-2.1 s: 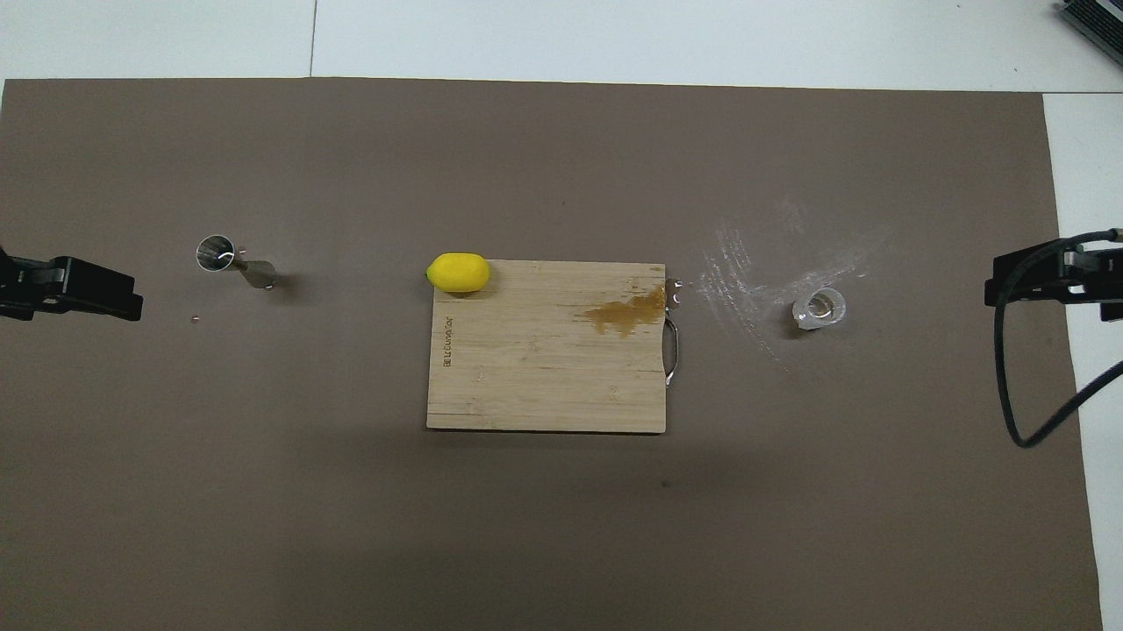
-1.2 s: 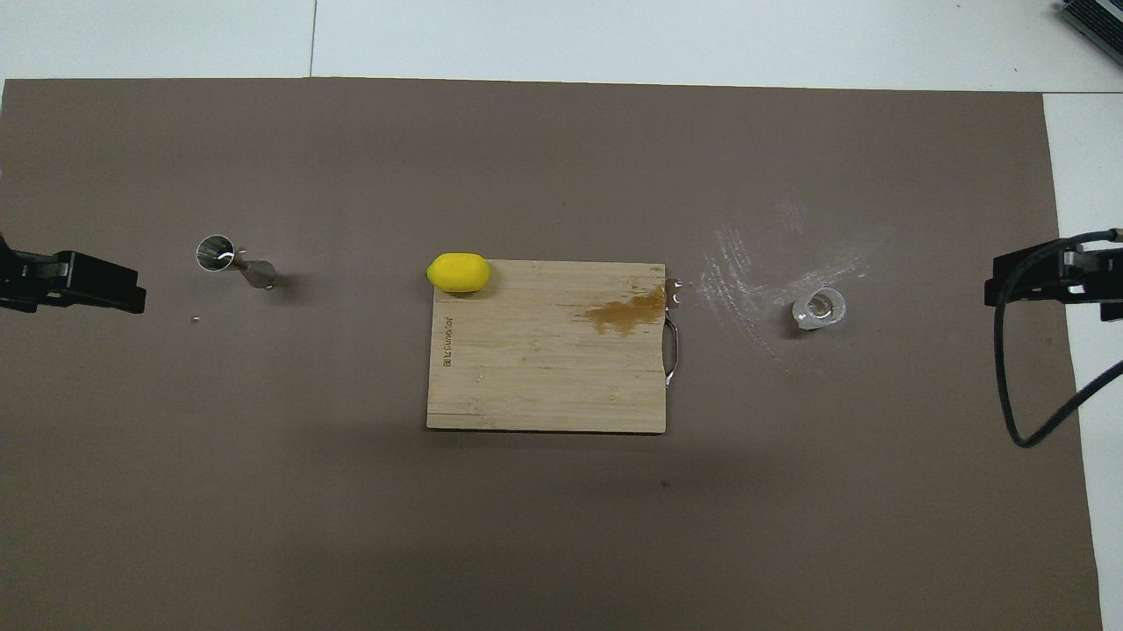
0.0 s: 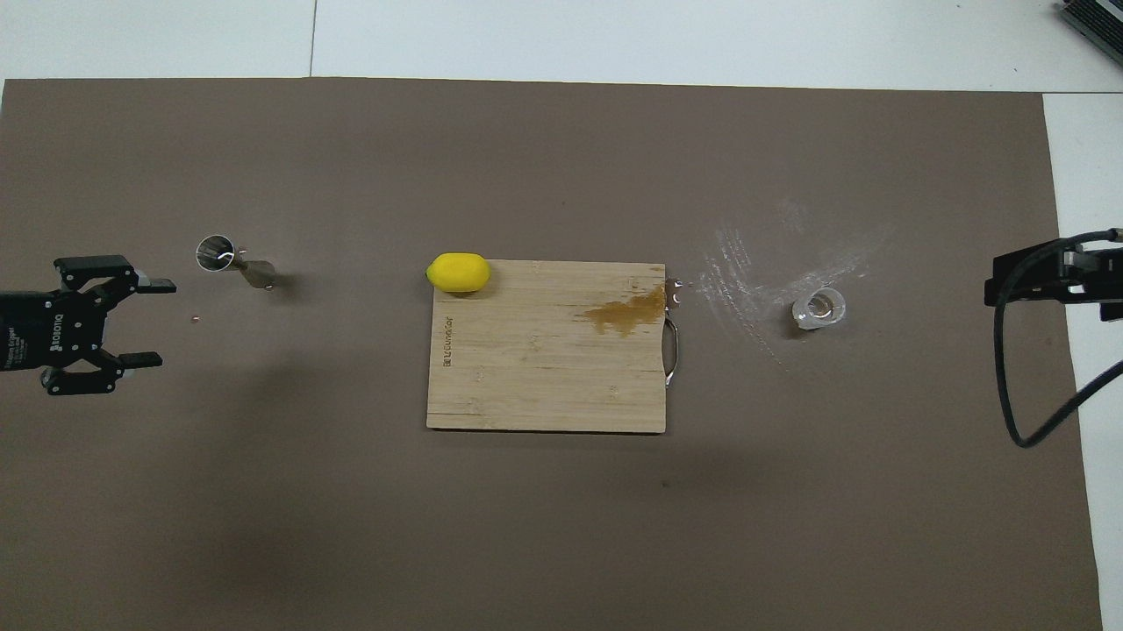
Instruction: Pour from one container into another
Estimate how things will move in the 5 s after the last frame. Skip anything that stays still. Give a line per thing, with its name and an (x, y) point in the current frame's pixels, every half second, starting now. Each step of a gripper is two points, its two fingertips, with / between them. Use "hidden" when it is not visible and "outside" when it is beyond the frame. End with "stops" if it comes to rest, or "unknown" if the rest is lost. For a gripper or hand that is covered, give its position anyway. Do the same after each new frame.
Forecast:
metal jigger: (237, 263) (237, 263) (237, 263) (237, 263) (237, 263) (237, 263) (237, 263) (237, 263) (238, 261) (258, 255) (379, 249)
robot's left gripper: (168, 286)/(155, 353) (151, 282)/(187, 347) (150, 291)/(200, 334) (173, 271)/(226, 301) (177, 247)/(231, 272) (183, 238)/(238, 263) (188, 238)/(236, 260) (191, 238)/(234, 258) (200, 239)/(230, 253) (212, 229)/(243, 245) (311, 186)/(342, 209)
robot's right gripper: (1101, 308)/(994, 294) (1101, 308)/(994, 294) (1089, 311)/(981, 299) (1062, 296)/(960, 285) (1048, 311)/(947, 301) (1042, 322)/(942, 312) stops

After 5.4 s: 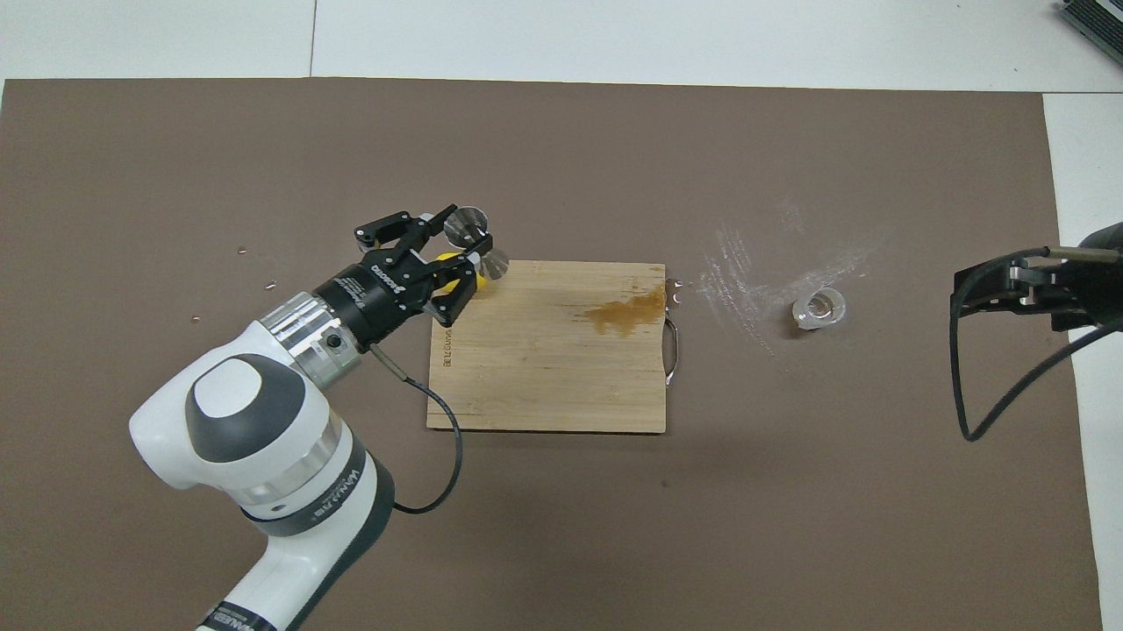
metal jigger: (477, 244) (556, 261) (594, 284) (605, 294) (614, 305) (614, 311) (609, 321) stops
robot's left gripper: (449, 206)/(479, 230) (547, 229)/(573, 257) (589, 254)/(608, 285) (601, 266)/(619, 297) (610, 276)/(627, 308) (611, 284)/(628, 316) (588, 275)/(618, 334) (591, 290)/(620, 351) (578, 265)/(608, 335) (460, 167)/(479, 245) (385, 128)/(365, 199)
robot's right gripper: (1052, 319)/(957, 307) (1033, 329)/(952, 278) (973, 334)/(940, 254) (913, 327)/(900, 257) (868, 327)/(862, 265) (840, 340)/(834, 282) (817, 351)/(813, 294) (810, 337)/(808, 306) stops

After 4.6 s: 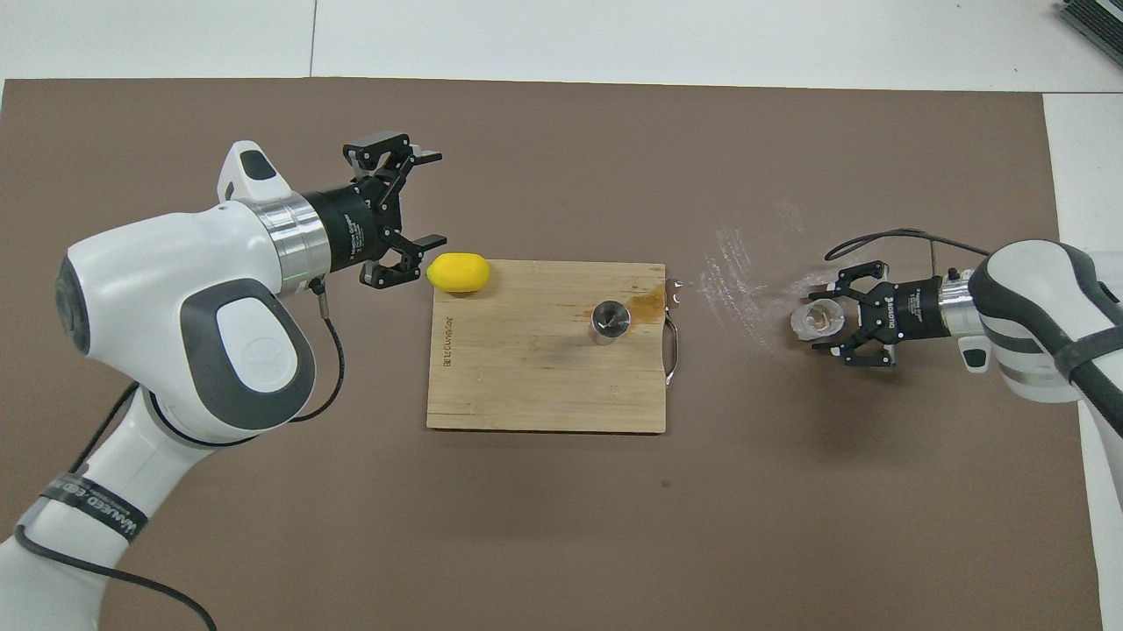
small clear glass: (818, 319) (818, 319) (795, 306) (731, 293) (665, 294) (649, 294) (640, 294) hidden hidden hidden (637, 294)
robot's left gripper: (432, 152)/(439, 230) (369, 128)/(341, 197) (294, 161)/(238, 212) (206, 247)/(124, 262) (159, 312)/(69, 311) (157, 310)/(66, 306) (127, 297)/(31, 294) (102, 300)/(0, 298) (107, 303)/(6, 299) (118, 304)/(18, 299) (117, 304)/(17, 299)
robot's right gripper: (811, 344)/(808, 299) (807, 343)/(803, 300) (784, 326)/(781, 292) (717, 316)/(715, 279) (661, 319)/(658, 281) (656, 319)/(649, 281) (649, 310)/(641, 272) stops

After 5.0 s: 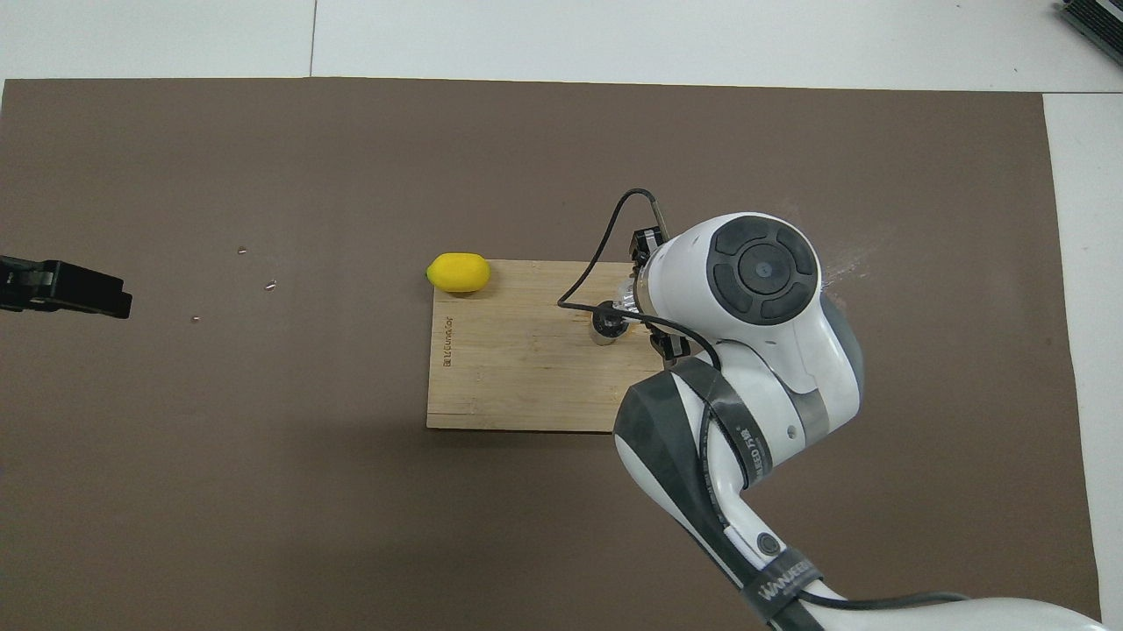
small clear glass: (637, 294) (648, 292) (722, 281) (787, 293) (818, 312) (827, 318) stops
robot's right gripper: (647, 315)/(638, 277) (649, 312)/(645, 274) (702, 303)/(705, 267) (770, 313)/(773, 280) (805, 331)/(806, 300) (809, 334)/(810, 299) (823, 339)/(824, 278) (835, 349)/(817, 286) (862, 333)/(801, 309) (1002, 287)/(920, 276) (1097, 271)/(998, 257)

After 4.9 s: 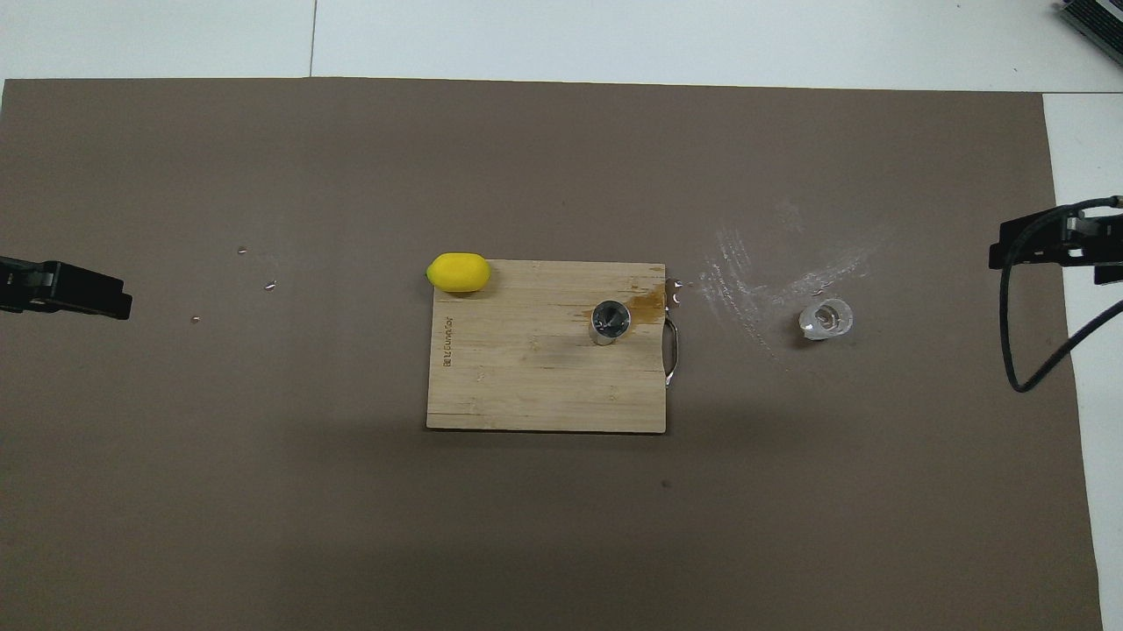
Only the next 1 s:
robot's right gripper: (1093, 271)/(995, 257) (1086, 309)/(987, 301) (1083, 317)/(985, 309)

